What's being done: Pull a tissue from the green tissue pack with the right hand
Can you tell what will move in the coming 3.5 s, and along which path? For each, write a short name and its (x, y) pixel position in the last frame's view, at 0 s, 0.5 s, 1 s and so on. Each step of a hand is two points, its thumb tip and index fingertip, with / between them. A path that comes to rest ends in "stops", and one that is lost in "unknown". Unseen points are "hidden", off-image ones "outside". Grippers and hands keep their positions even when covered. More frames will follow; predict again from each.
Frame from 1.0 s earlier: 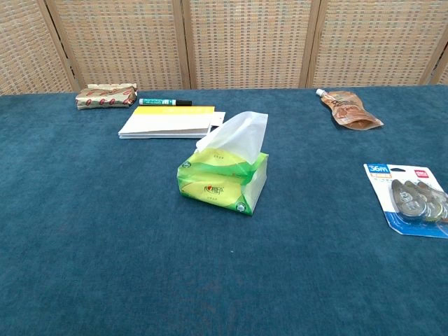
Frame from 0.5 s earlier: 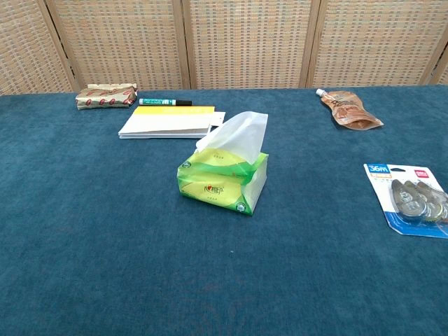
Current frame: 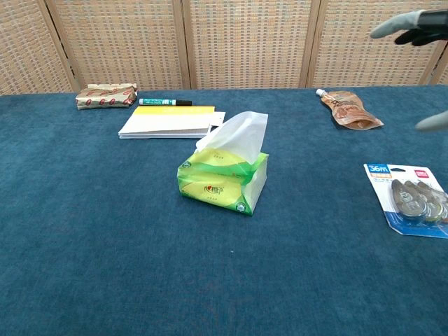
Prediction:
white tissue: (235, 136) (235, 136) (234, 135) (232, 107) (274, 17) (313, 66) (313, 143) (314, 159)
right robot hand: (417, 127)/(372, 35) (280, 149)/(253, 83) (239, 151)/(235, 123) (237, 97)/(237, 76) outside (340, 50)/(344, 38) (346, 122)/(355, 76) outside

